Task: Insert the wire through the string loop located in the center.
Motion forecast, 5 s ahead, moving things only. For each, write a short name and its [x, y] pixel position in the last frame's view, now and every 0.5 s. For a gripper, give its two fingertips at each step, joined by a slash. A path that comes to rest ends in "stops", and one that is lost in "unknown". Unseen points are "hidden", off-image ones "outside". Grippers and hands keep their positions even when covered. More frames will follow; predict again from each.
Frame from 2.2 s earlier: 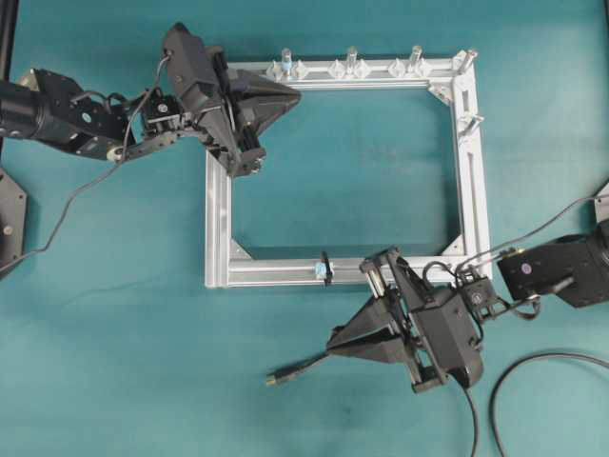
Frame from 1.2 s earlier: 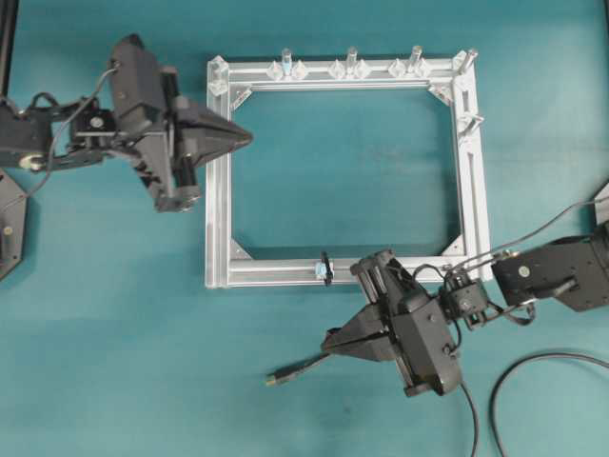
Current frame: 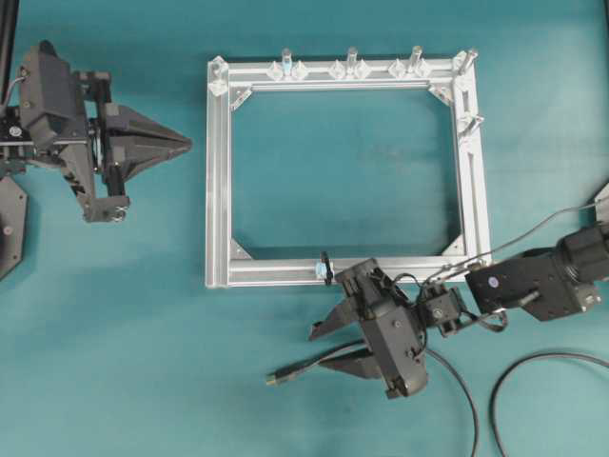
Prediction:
black wire with USB plug: [404, 345] [404, 345] [404, 346] [404, 347] [409, 345] [418, 343] [435, 343] [465, 335] [489, 322] [498, 307] [501, 308]
robot's left gripper: [187, 141]/[189, 150] [177, 143]/[179, 153] [166, 148]/[168, 158] [157, 148]/[158, 158] stops
robot's right gripper: [324, 375]/[311, 340] [315, 384]/[302, 350] [314, 380]/[304, 353] [317, 369]/[314, 361] [320, 369]/[317, 361] [325, 365]/[322, 356] [341, 358]/[338, 348] [367, 348]/[363, 339] [396, 306]/[393, 297] [401, 279]/[399, 270] [404, 277]/[402, 269]

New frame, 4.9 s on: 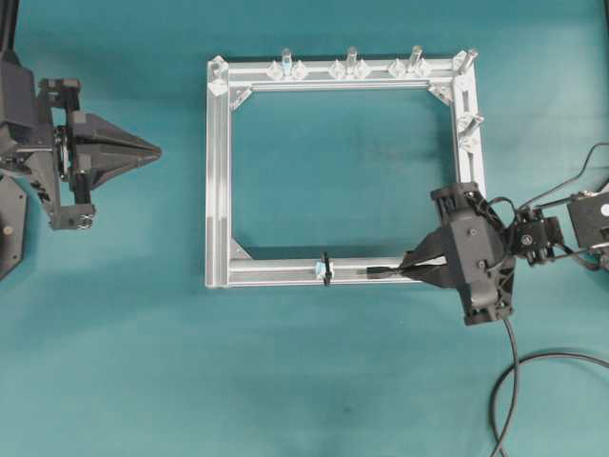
black wire with USB plug: [501, 308] [501, 308] [499, 308] [484, 305] [456, 306] [442, 308] stops
robot's left gripper: [156, 149]/[157, 158] [156, 149]/[158, 159] [156, 149]/[157, 158] [156, 149]/[157, 158] [157, 152]/[158, 161] [157, 159]/[158, 168] [158, 161]/[159, 171] [195, 187]/[196, 196] [267, 231]/[267, 241] [274, 239]/[274, 249] [294, 260]/[290, 298]
robot's right gripper: [404, 277]/[402, 269] [404, 277]/[402, 268] [403, 277]/[402, 268] [387, 272]/[386, 264] [346, 276]/[345, 267] [332, 274]/[331, 266] stops

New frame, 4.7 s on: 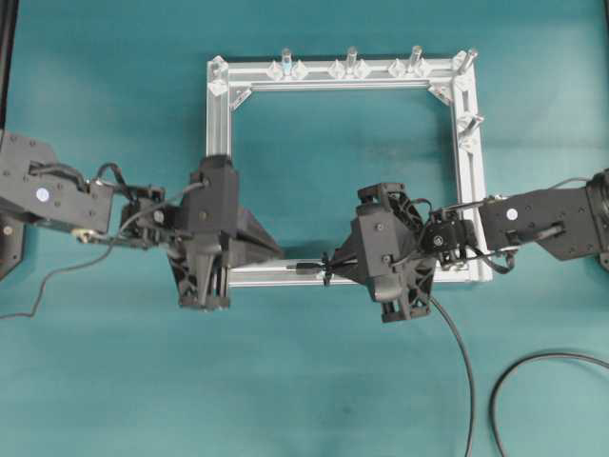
black wire with USB plug: [441, 308] [441, 308] [440, 308] [439, 308] [438, 308] [437, 309] [437, 310] [435, 313] [385, 304] [358, 297] [333, 288]
robot's left gripper: [280, 248]/[279, 262] [299, 253]/[293, 310] [297, 253]/[291, 311] [310, 246]/[307, 301] [307, 258]/[306, 282] [306, 261]/[305, 277] [306, 261]/[305, 277] [305, 262]/[304, 278] [268, 257]/[267, 273] [235, 254]/[234, 268] [198, 250]/[197, 264]
robot's right gripper: [331, 274]/[330, 265] [331, 275]/[330, 266] [330, 274]/[329, 265] [329, 274]/[329, 266] [329, 275]/[328, 266] [329, 274]/[329, 266] [331, 274]/[330, 265] [334, 285]/[332, 254] [347, 282]/[345, 251] [365, 279]/[362, 248] [365, 279]/[363, 248]

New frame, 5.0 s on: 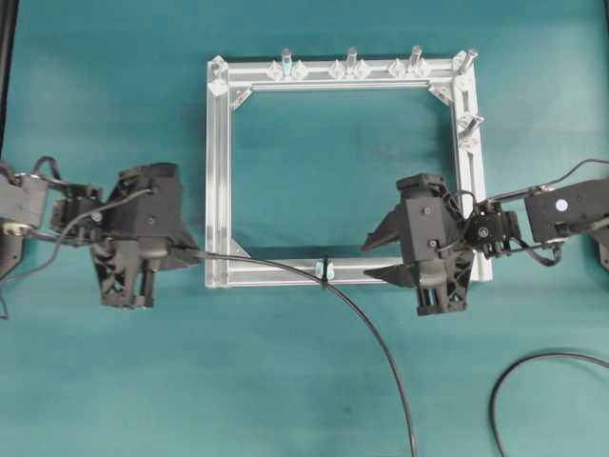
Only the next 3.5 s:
robot's left gripper: [197, 250]/[196, 264] [179, 250]/[179, 264] [179, 268]/[178, 282] [182, 261]/[179, 290] [192, 256]/[188, 297] [193, 251]/[187, 294] [176, 238]/[169, 282] [162, 217]/[157, 261]
robot's right gripper: [365, 279]/[363, 248] [365, 279]/[362, 248] [365, 279]/[363, 248] [365, 279]/[362, 248] [365, 279]/[362, 248] [366, 273]/[363, 239] [399, 268]/[394, 234] [410, 250]/[406, 216]

